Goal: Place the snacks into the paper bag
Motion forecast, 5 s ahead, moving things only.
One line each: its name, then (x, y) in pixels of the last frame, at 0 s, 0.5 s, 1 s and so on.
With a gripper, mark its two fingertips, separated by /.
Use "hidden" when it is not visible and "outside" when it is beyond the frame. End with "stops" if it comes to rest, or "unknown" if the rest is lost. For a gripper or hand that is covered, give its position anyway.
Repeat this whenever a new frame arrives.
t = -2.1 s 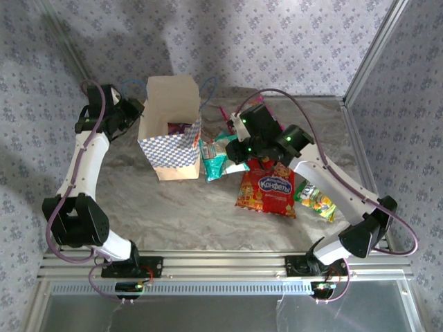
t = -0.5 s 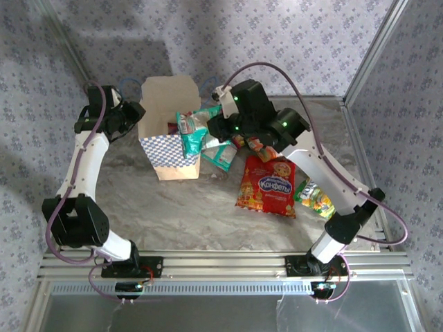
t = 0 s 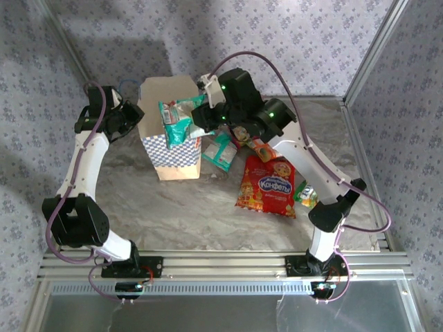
large teal snack bag: (183, 120) (174, 109) (171, 101) (169, 100) (171, 107) (173, 114) (174, 119) (175, 122) hidden hidden hidden
robot's right gripper: (193, 115)/(196, 114) (184, 103)/(186, 102) (181, 96)/(183, 95) (176, 95)/(178, 95) (179, 100)/(181, 100) (180, 109)/(182, 108) (182, 115)/(184, 114) (181, 118)/(187, 117) (180, 119)/(188, 117) (179, 120)/(187, 117) (185, 119)/(194, 115)

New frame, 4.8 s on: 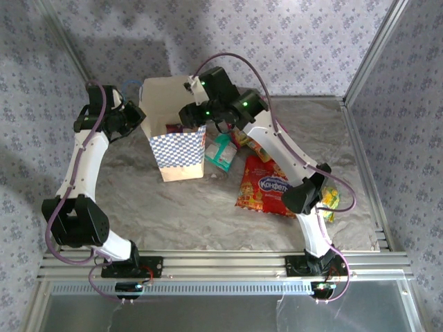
red candy bag: (268, 187) (268, 187) (268, 187) (268, 187) (268, 187) (268, 187) (268, 187) (268, 187) (266, 187) (254, 192) (246, 196)
robot's right gripper: (182, 118)/(191, 114) (194, 124)/(206, 119) (227, 126)/(241, 123) (255, 132)/(273, 133) (271, 151)/(290, 155) (286, 164)/(306, 173) (284, 165)/(304, 174) (279, 168)/(298, 176) (272, 173)/(290, 179) (258, 177)/(275, 182) (250, 181)/(269, 186)

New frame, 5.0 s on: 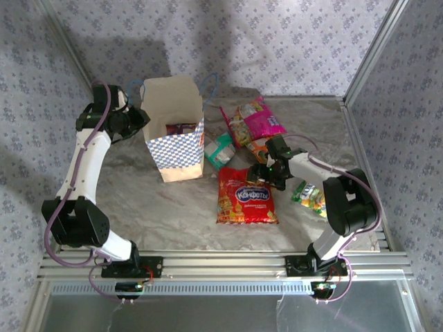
red candy bag: (246, 196) (246, 196) (246, 195) (246, 195) (246, 194) (245, 193) (245, 192) (247, 192) (252, 183) (255, 172) (255, 161)
robot's left gripper: (144, 123)/(147, 120) (143, 123)/(147, 120) (145, 124)/(149, 120) (146, 125)/(150, 122) (146, 124)/(150, 121) (146, 124)/(150, 121) (146, 124)/(150, 121) (146, 124)/(150, 120) (145, 122)/(150, 118) (142, 116)/(149, 110) (135, 114)/(143, 108)
robot's right gripper: (250, 181)/(269, 186) (255, 183)/(276, 188) (251, 193)/(273, 195) (249, 195)/(271, 197) (251, 194)/(262, 195) (253, 193)/(258, 193) (252, 191)/(258, 191) (252, 188)/(258, 188) (254, 181)/(259, 180) (255, 171)/(260, 171) (256, 159)/(262, 158)

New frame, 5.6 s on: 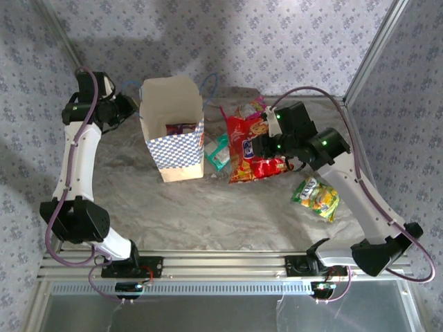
red candy bag: (255, 147) (251, 137) (241, 128) (221, 117) (204, 103) (193, 92) (184, 89) (180, 91) (176, 95) (171, 102) (170, 108)
robot's left gripper: (130, 110)/(133, 107) (130, 113)/(131, 112) (130, 116)/(131, 115) stops
robot's right gripper: (255, 146)/(261, 145) (253, 135)/(259, 133) (243, 127)/(250, 125) (224, 116)/(230, 113) (208, 103)/(214, 100) (196, 88)/(202, 86) (186, 85)/(192, 84) (178, 86)/(184, 85) (175, 87)/(180, 87) (170, 93)/(175, 92) (167, 98)/(173, 98)

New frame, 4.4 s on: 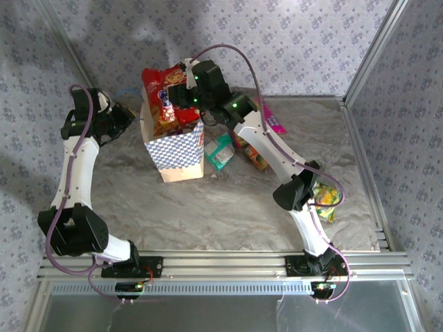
red candy bag: (172, 100) (170, 107) (172, 114) (173, 121) (174, 125) (180, 131) (183, 132) stops
robot's left gripper: (131, 118)/(132, 117) (132, 118)/(133, 117) (131, 118)/(132, 117) (131, 118)/(132, 117) (132, 119)/(133, 117) (132, 118)/(133, 116) (132, 118)/(133, 117) (134, 121)/(138, 116) (141, 117)/(147, 111) (142, 118)/(149, 112) (146, 122)/(153, 116)
robot's right gripper: (170, 92)/(176, 91) (167, 97)/(174, 96) (170, 101)/(176, 102) (167, 110)/(173, 111) (169, 114)/(175, 115) (174, 123)/(180, 124) (177, 127)/(184, 128) (163, 114)/(177, 113) (166, 112)/(181, 110) (180, 113)/(195, 111) (210, 113)/(225, 112)

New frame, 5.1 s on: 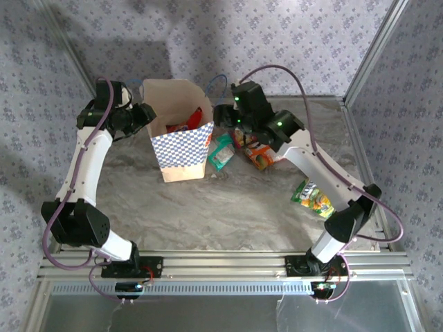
robot's right gripper: (218, 113)/(234, 113) (246, 116)/(262, 120) (268, 128)/(286, 136) (270, 134)/(288, 147) (266, 141)/(283, 156) (263, 148)/(280, 162) (261, 150)/(277, 165) (261, 154)/(277, 169) (260, 152)/(274, 165) (263, 154)/(269, 159) (264, 155)/(267, 157)

